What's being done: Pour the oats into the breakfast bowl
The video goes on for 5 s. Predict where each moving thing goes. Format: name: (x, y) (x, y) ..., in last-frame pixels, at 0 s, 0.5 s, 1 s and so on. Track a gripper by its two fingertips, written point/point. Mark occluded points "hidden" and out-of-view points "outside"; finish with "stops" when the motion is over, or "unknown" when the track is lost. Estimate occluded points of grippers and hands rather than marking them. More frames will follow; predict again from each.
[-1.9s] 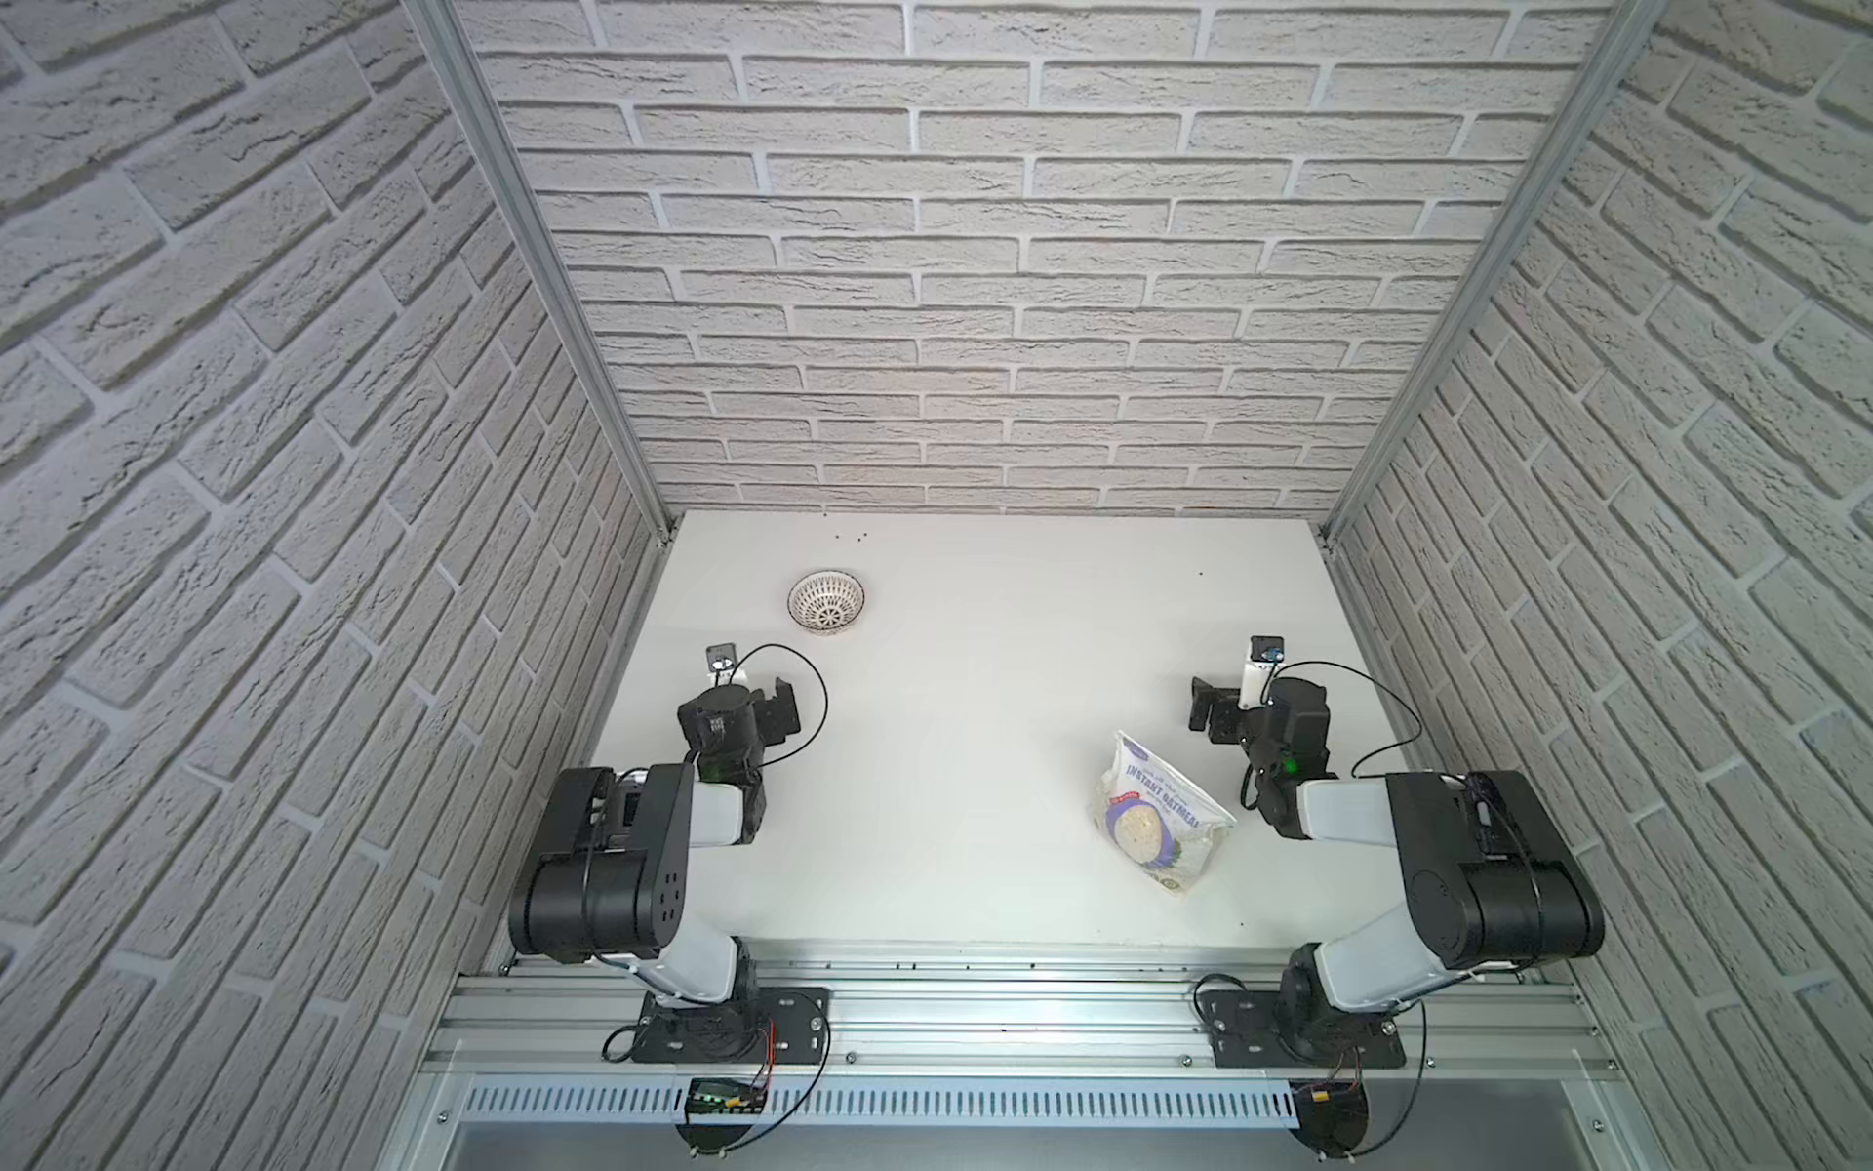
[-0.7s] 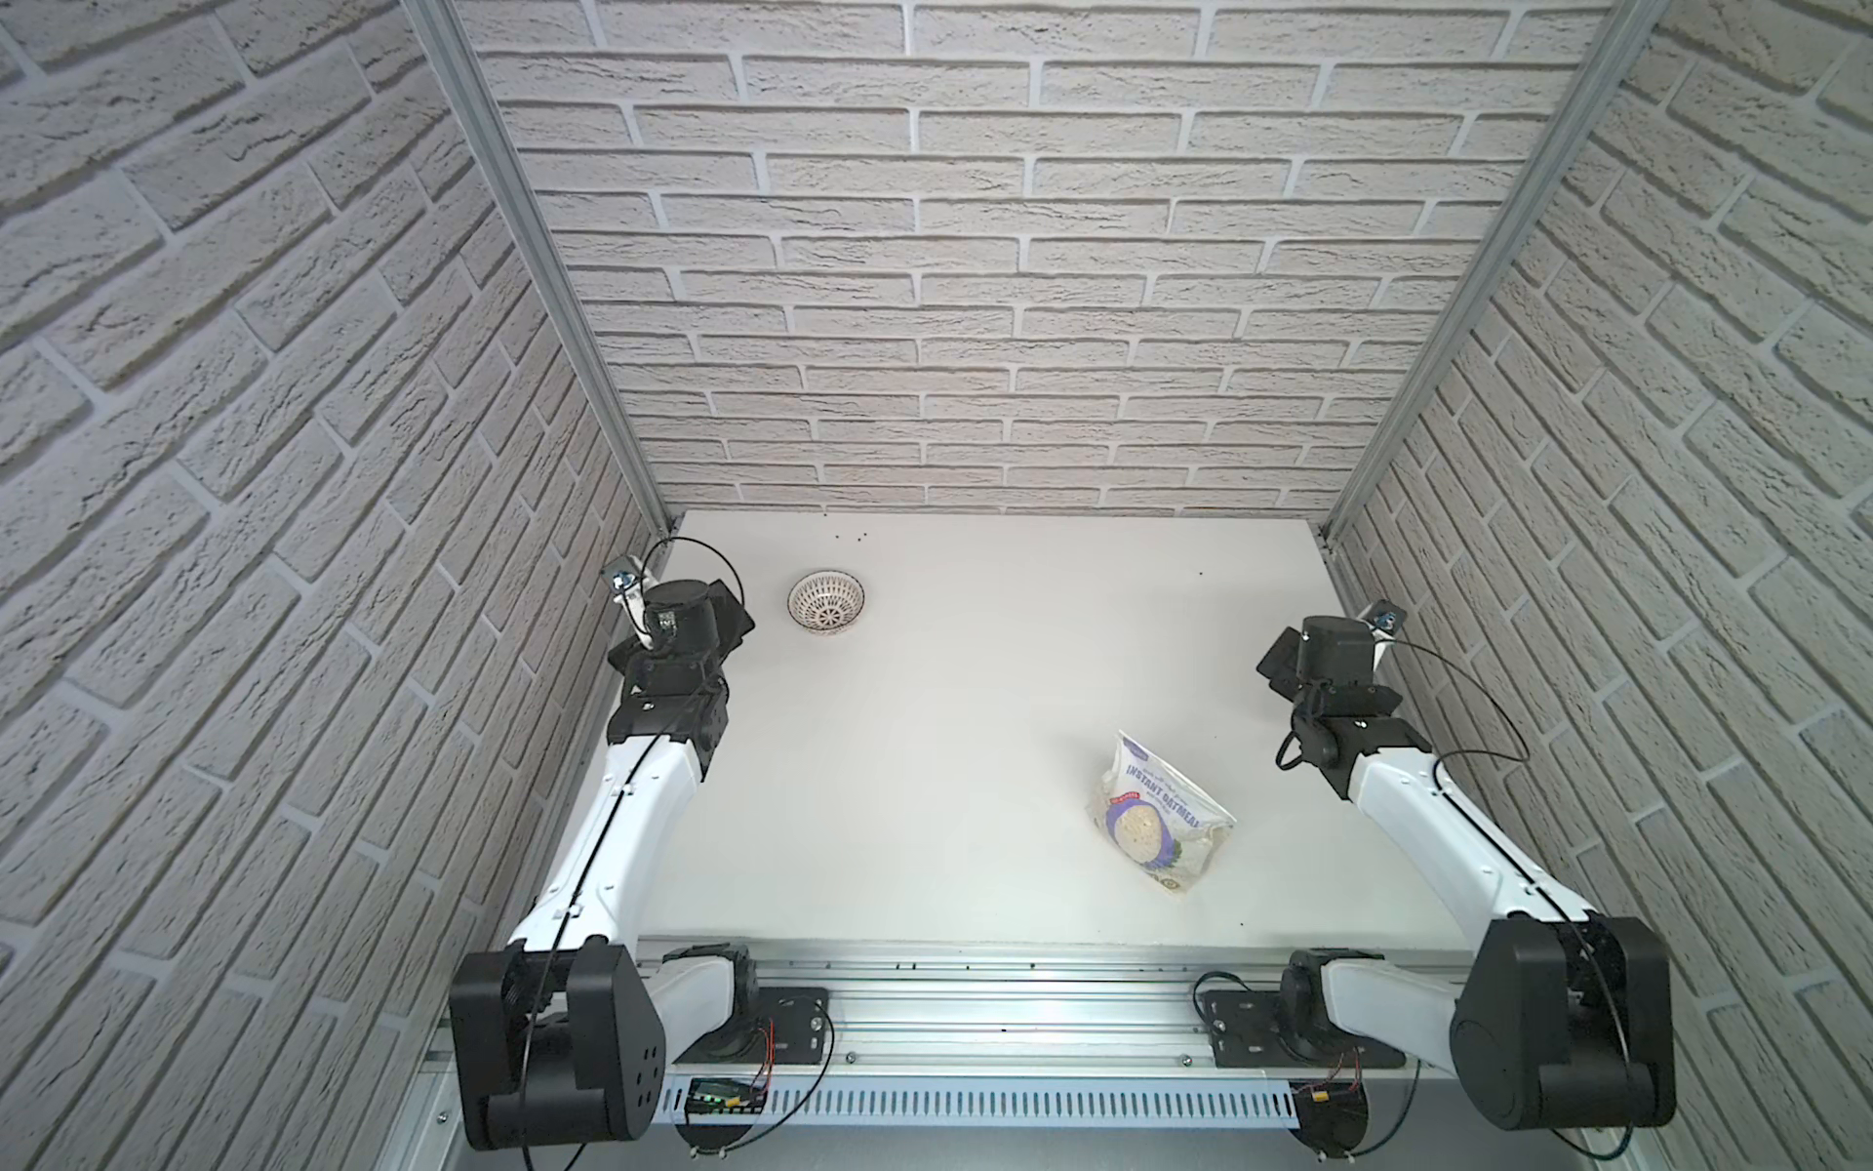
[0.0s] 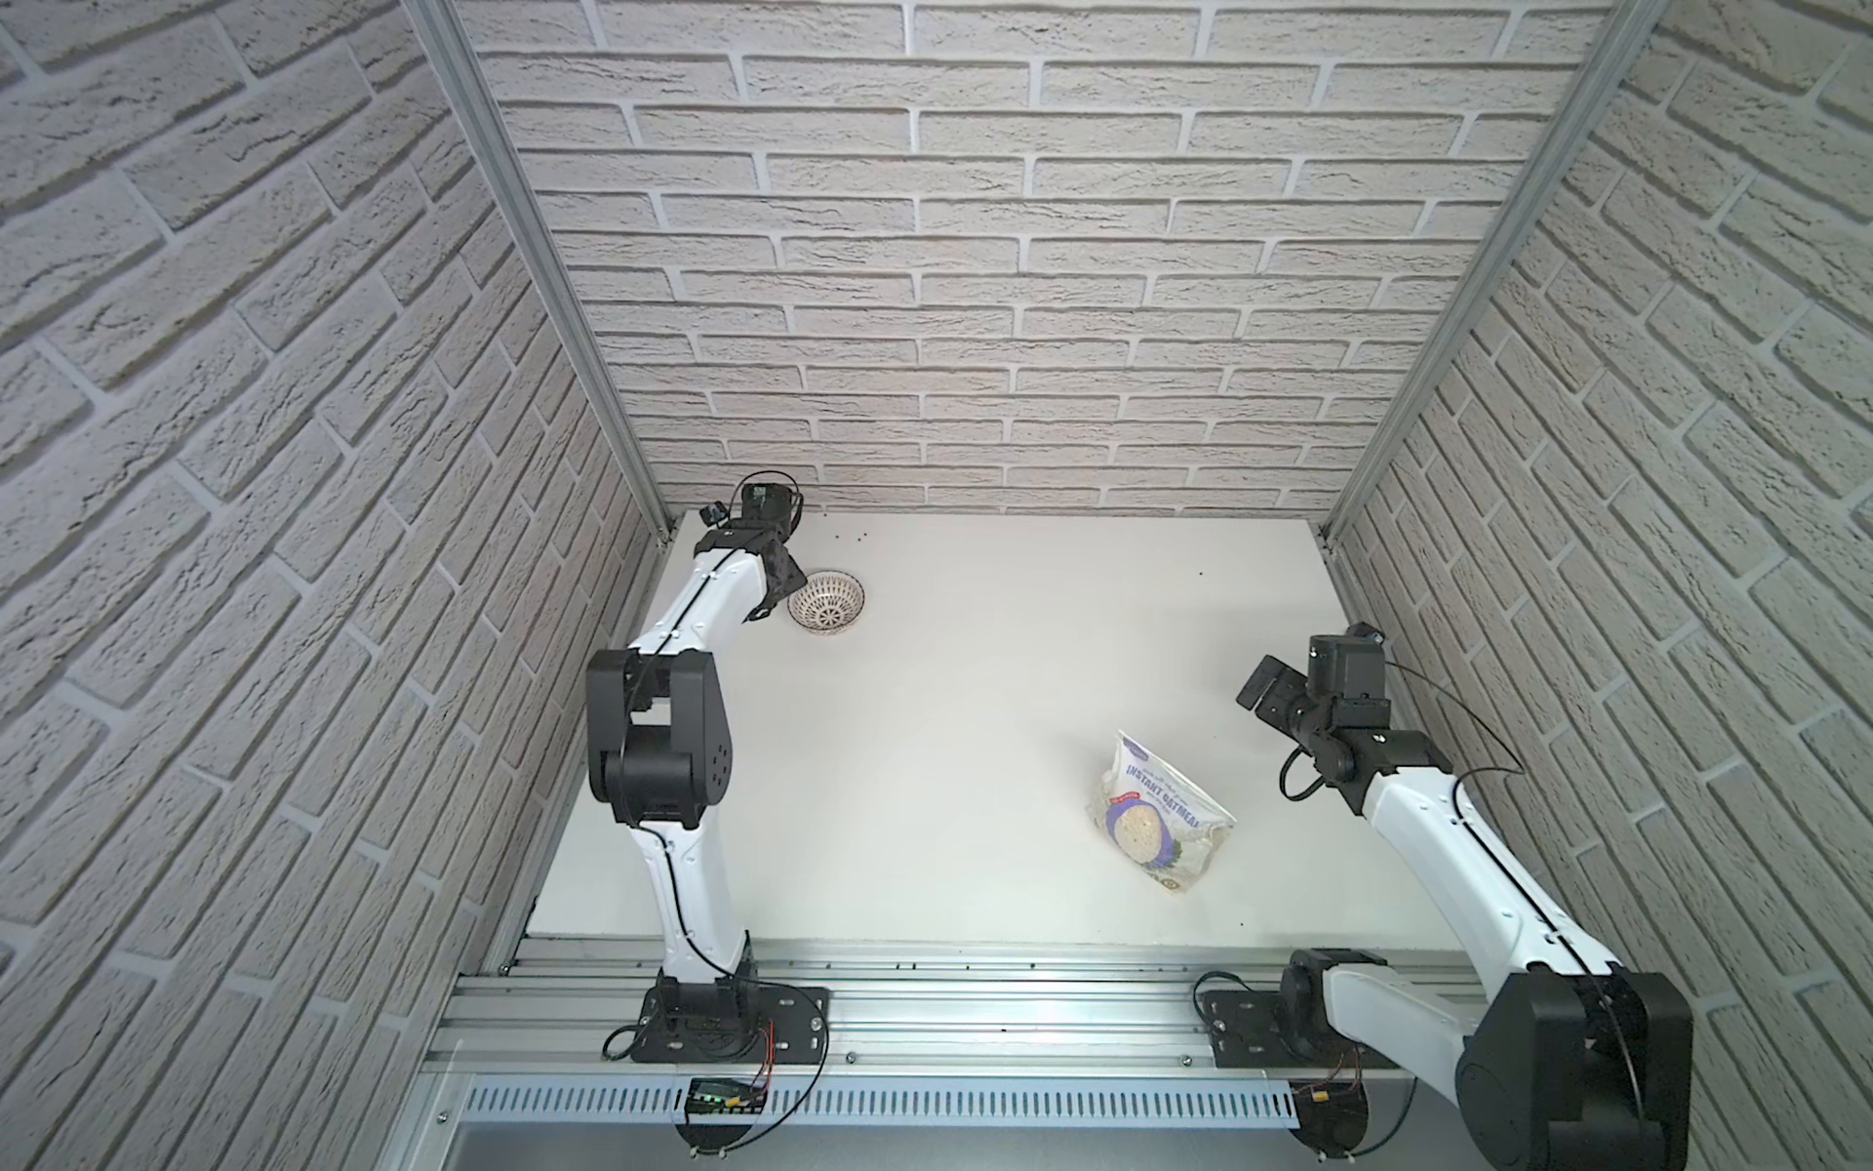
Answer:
patterned breakfast bowl: (825, 600) (825, 600) (824, 597) (850, 610) (941, 718) (998, 816) (996, 841) stops
white and purple oats bag: (1162, 814) (1162, 814) (1162, 814) (1162, 814) (1162, 814) (1162, 814) (1162, 814) (1162, 814) (1159, 812) (1143, 793) (1120, 774)
robot's left gripper: (732, 598)/(771, 572) (758, 607)/(785, 590) (778, 615)/(794, 605) (786, 621)/(790, 618) (937, 746)/(942, 744) (970, 827)/(976, 826) (954, 842)/(968, 838) (928, 799)/(989, 783) (911, 753)/(974, 732) (907, 734)/(970, 706) (919, 731)/(981, 700)
robot's right gripper: (1255, 677)/(1322, 717) (1237, 675)/(1301, 710) (1235, 686)/(1299, 719) (1233, 690)/(1295, 724) (1230, 682)/(1293, 710) (1221, 702)/(1290, 722) (1168, 745)/(1232, 742) (1149, 779)/(1202, 765) (1156, 764)/(1158, 763) (1144, 737)/(1147, 737) (1105, 674)/(1145, 675)

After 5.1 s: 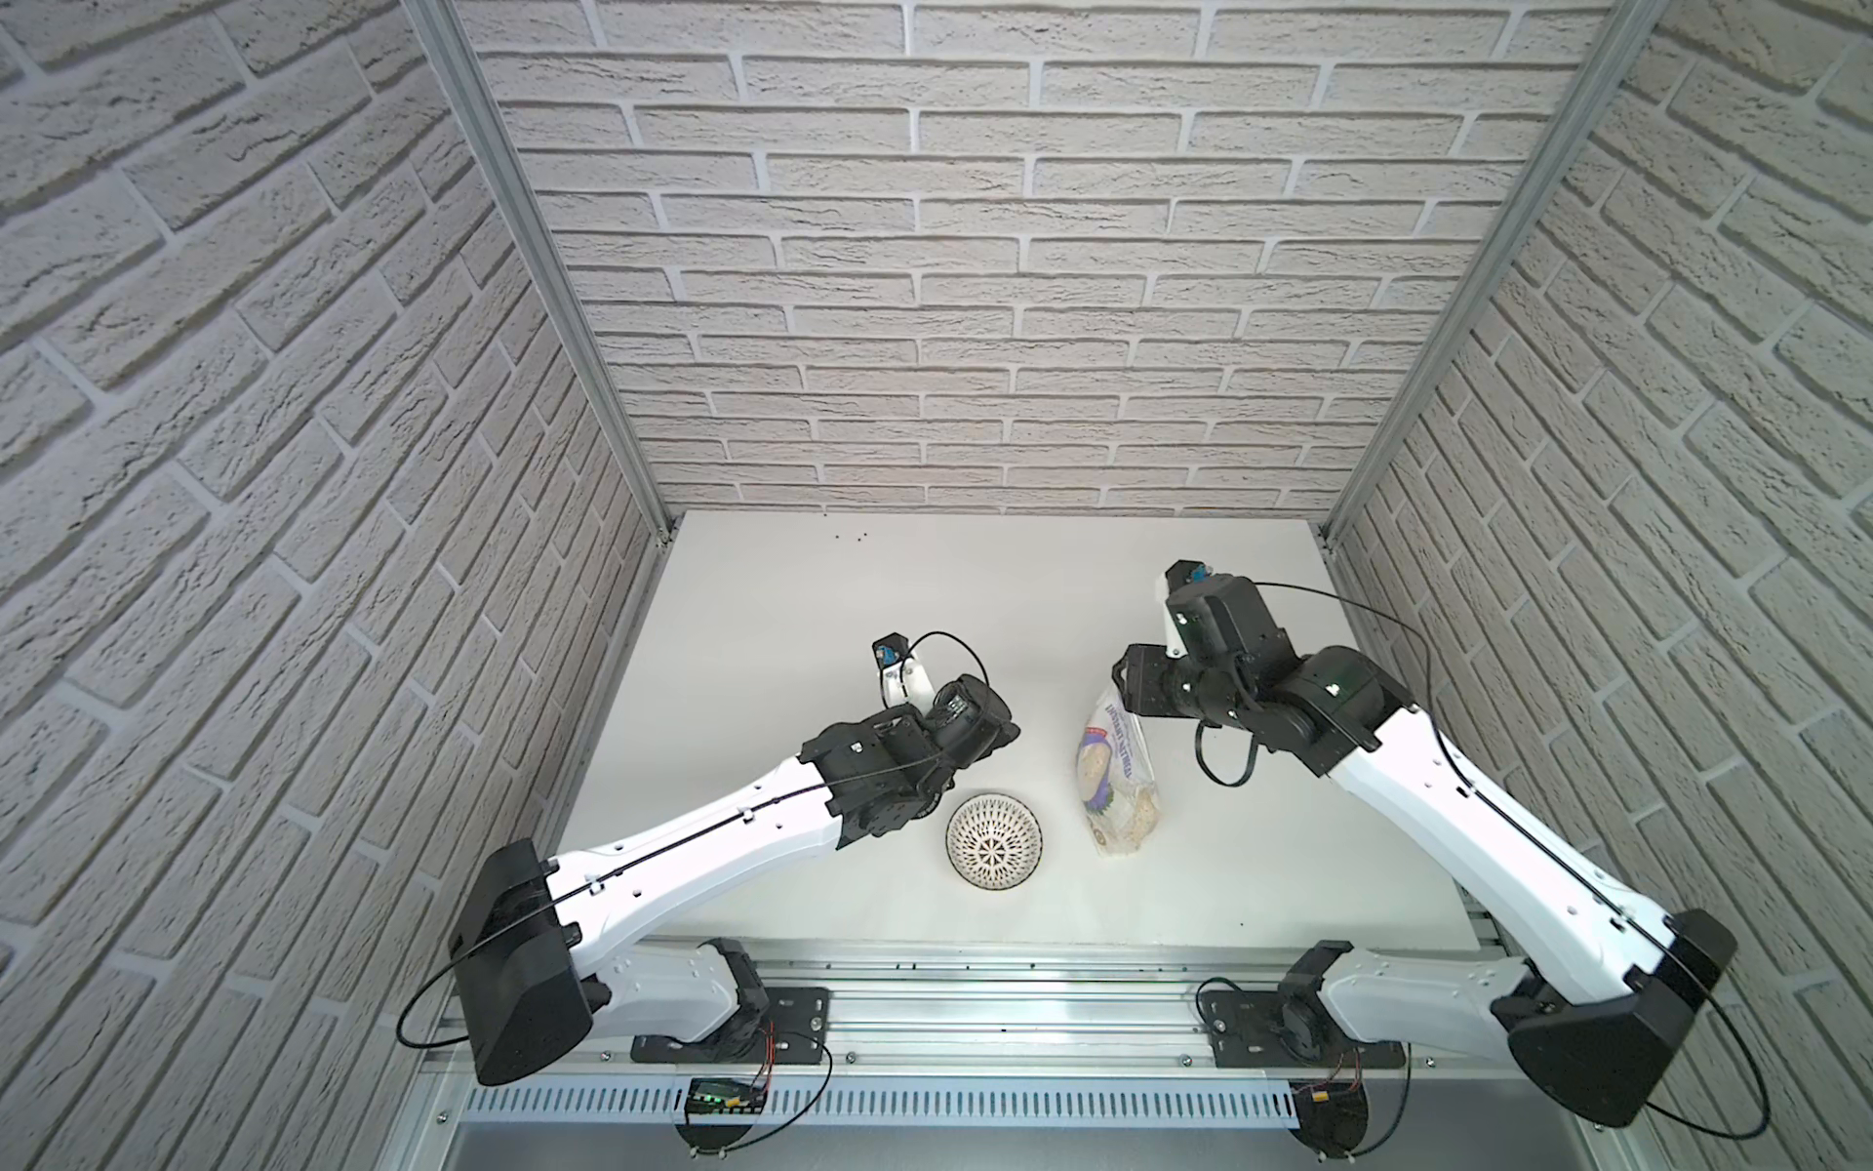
robot's left gripper: (926, 728)/(987, 698) (995, 722)/(1047, 702) (1013, 727)/(1061, 710) (1014, 730)/(1062, 712) (1015, 729)/(1063, 711) (1017, 725)/(1066, 708) (1046, 703)/(1092, 684) (1100, 686)/(1134, 674) (1113, 706)/(1139, 698) (1122, 711)/(1140, 705) (1133, 712)/(1134, 712)
robot's right gripper: (1114, 672)/(1154, 674) (1134, 724)/(1162, 728) (1141, 724)/(1156, 727) stops

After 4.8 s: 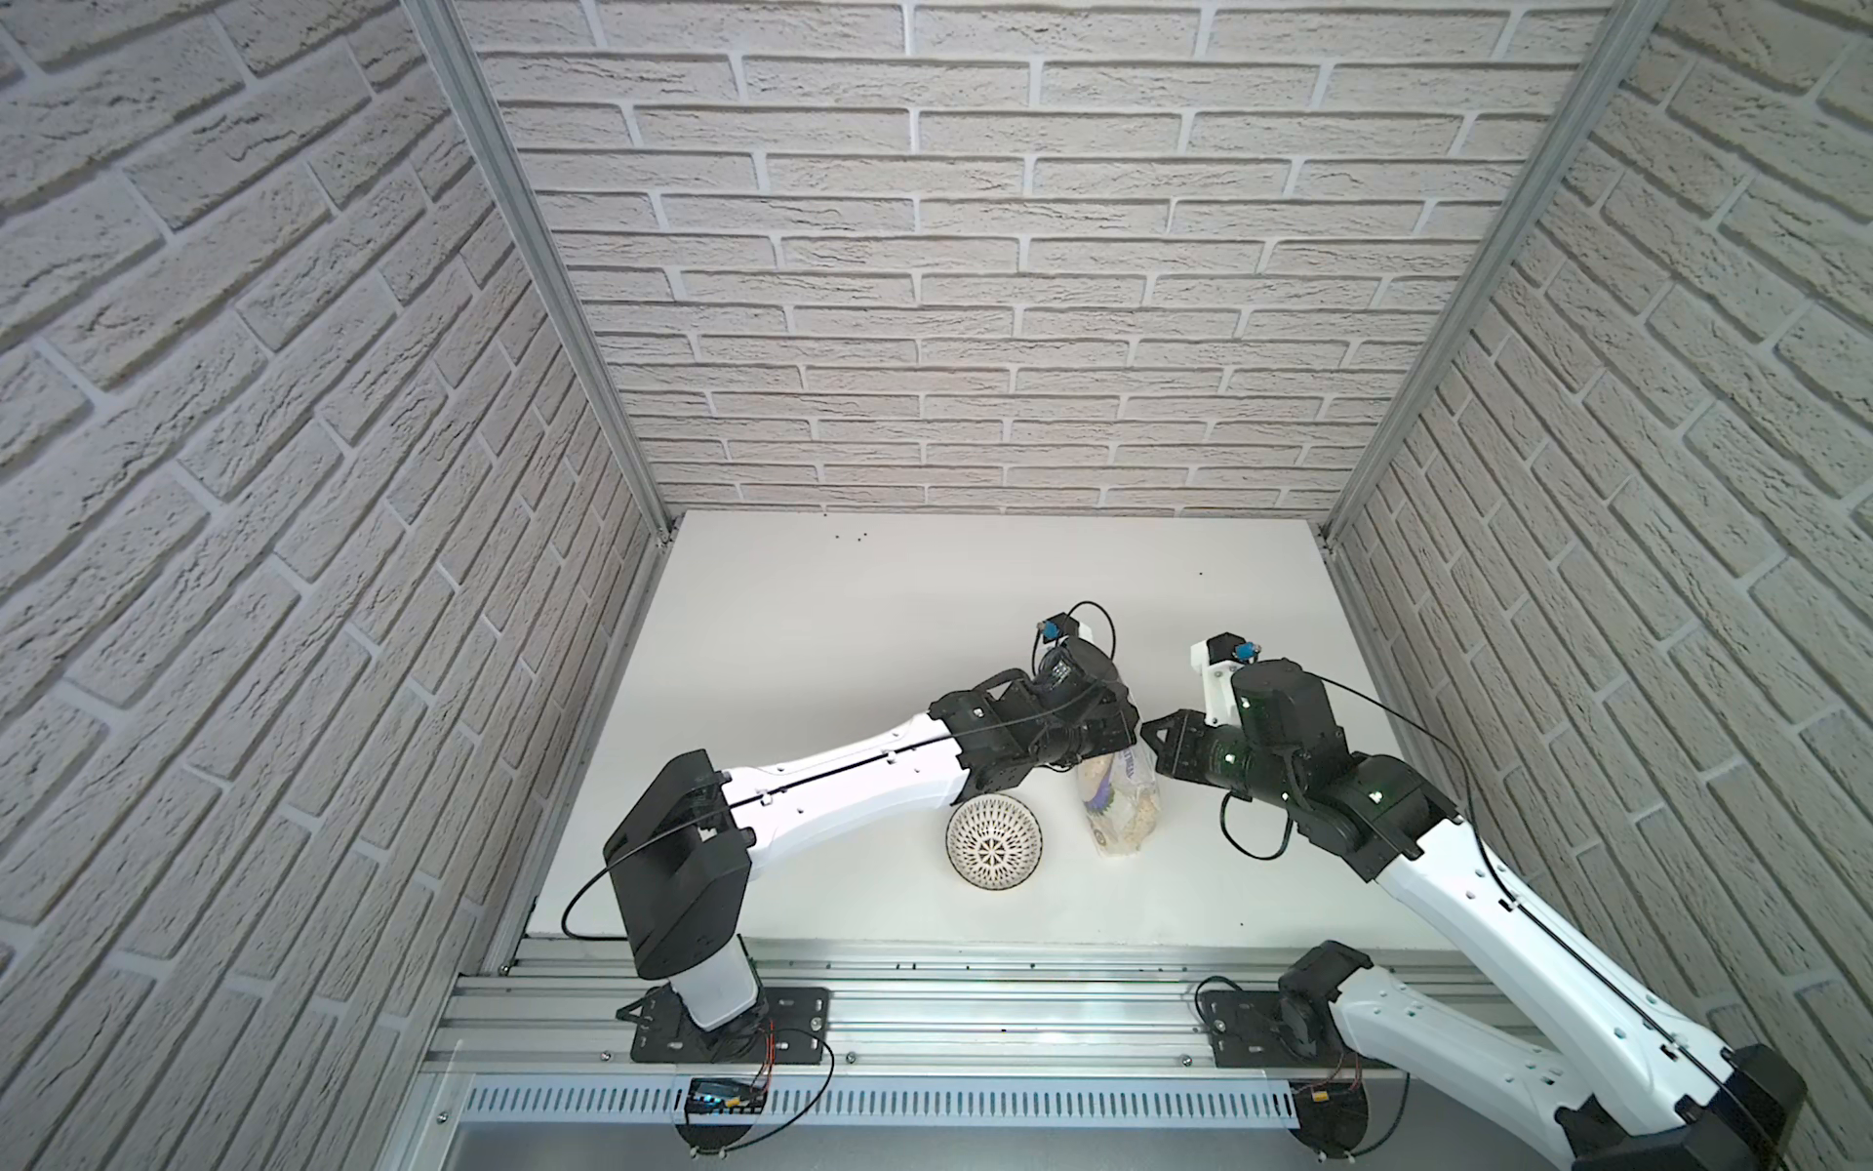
white and purple oats bag: (1118, 773) (1118, 773) (1116, 774) (1116, 772) (1121, 755) (1127, 738) (1106, 724) (1086, 710) (1065, 697) stops
robot's left gripper: (1129, 713)/(1139, 710) (1122, 712)/(1122, 712) (1101, 712)/(1126, 705) (1095, 697)/(1137, 685) (1105, 700)/(1127, 694) (1106, 666)/(1106, 666) (1064, 638)/(1065, 638) (1049, 629)/(1050, 629) stops
robot's right gripper: (1143, 730)/(1145, 730) (1152, 730)/(1154, 730) (1145, 732)/(1164, 735) (1142, 745)/(1166, 748) (1151, 741)/(1154, 741) (1172, 698)/(1175, 698) (1131, 665)/(1134, 665) (1104, 654)/(1113, 654) (1114, 700)/(1170, 692) (1102, 787)/(1161, 779) (1063, 776)/(1119, 756)

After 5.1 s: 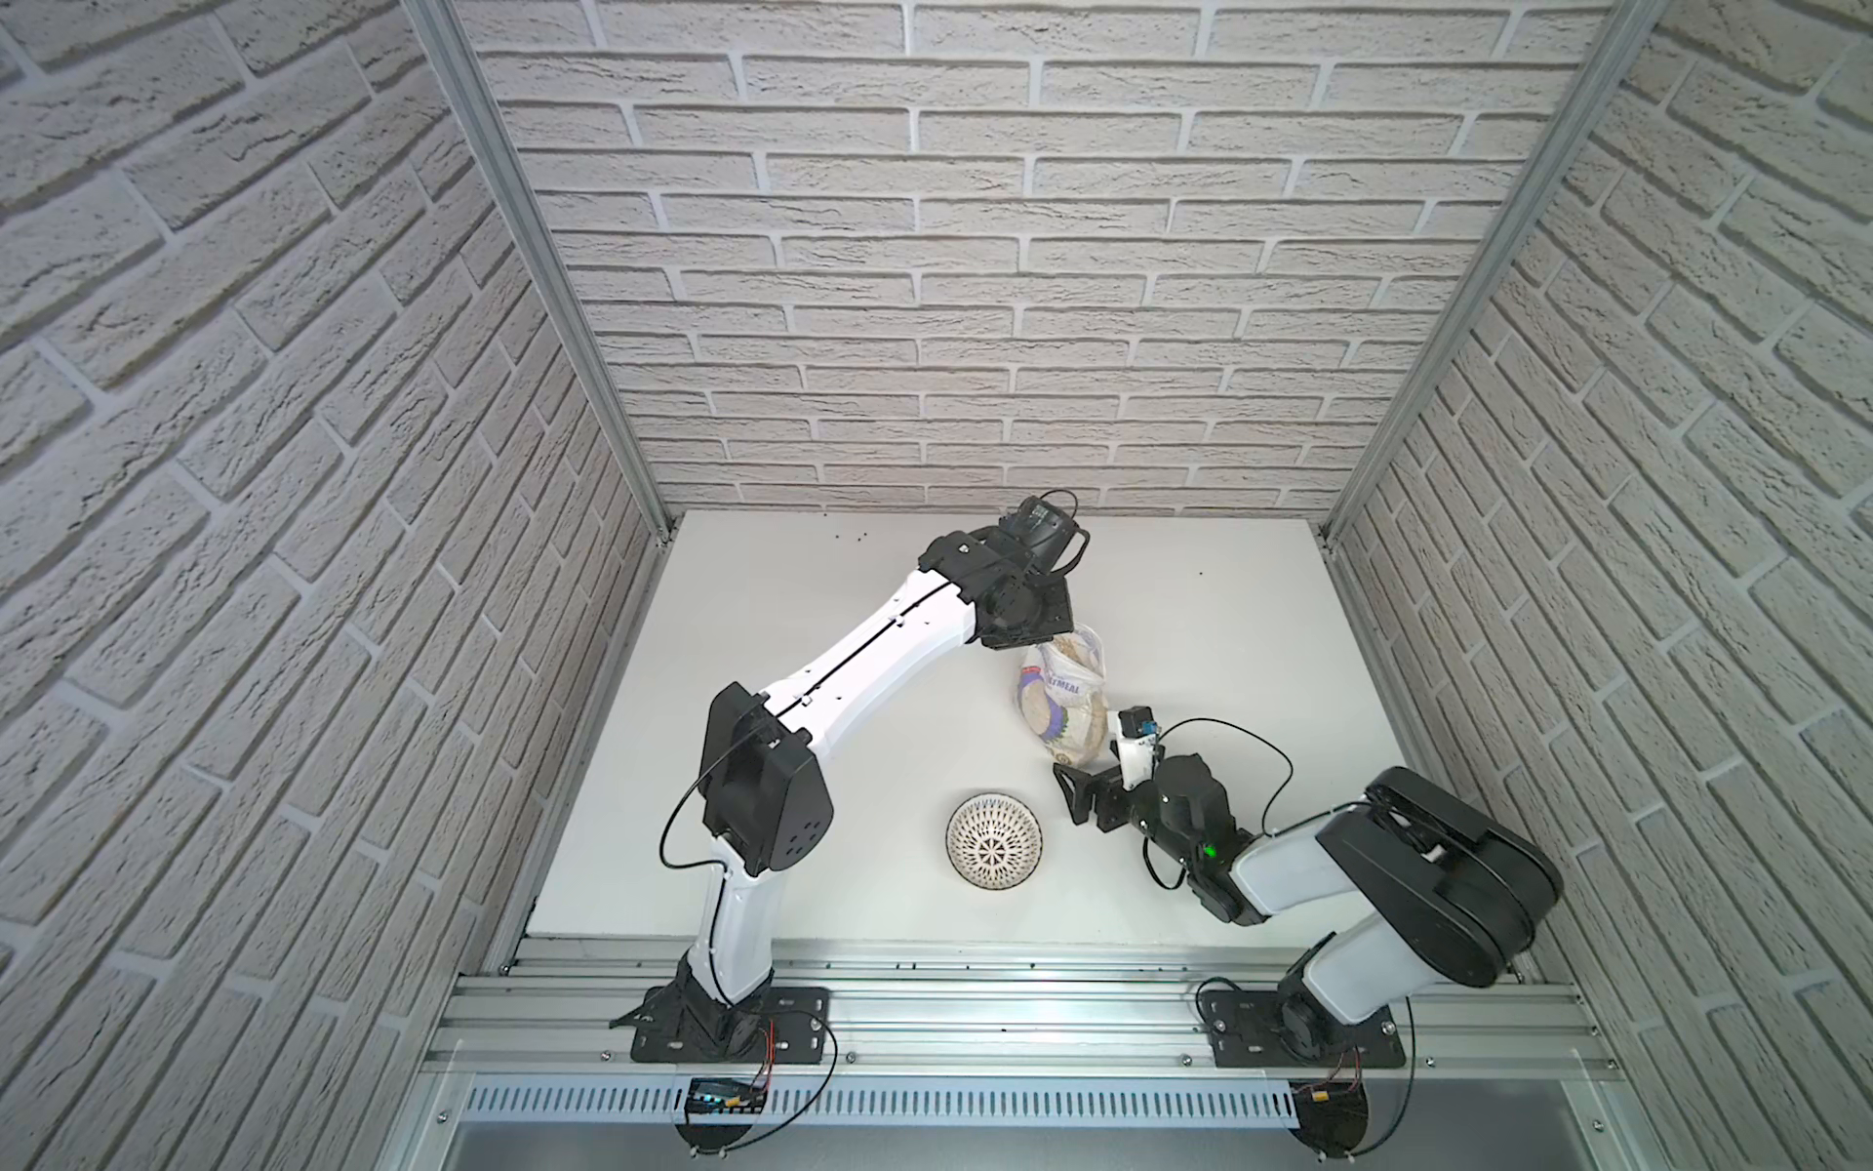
white and purple oats bag: (1062, 697) (1057, 685) (1060, 682) (1068, 685) (1115, 697) (1133, 711) (1123, 758) (1113, 785) (1104, 802) stops
robot's left gripper: (1049, 622)/(1049, 622) (1048, 615)/(1048, 615) (1030, 615)/(1040, 612) (936, 616)/(1000, 600) (881, 683)/(944, 661) (864, 720)/(917, 697) (897, 730)/(943, 708) (918, 737)/(963, 708) (939, 748)/(982, 718) (936, 770)/(978, 739) (945, 774)/(986, 742)
robot's right gripper: (1053, 770)/(1108, 748) (1031, 733)/(1080, 713) (1053, 725)/(1068, 719) (1083, 739)/(1099, 732) (1138, 757)/(1156, 749) (1175, 770)/(1193, 757) (1192, 812)/(1206, 793) (1182, 820)/(1190, 799) (1176, 822)/(1180, 800) (1167, 812)/(1168, 790) (1152, 797)/(1152, 776)

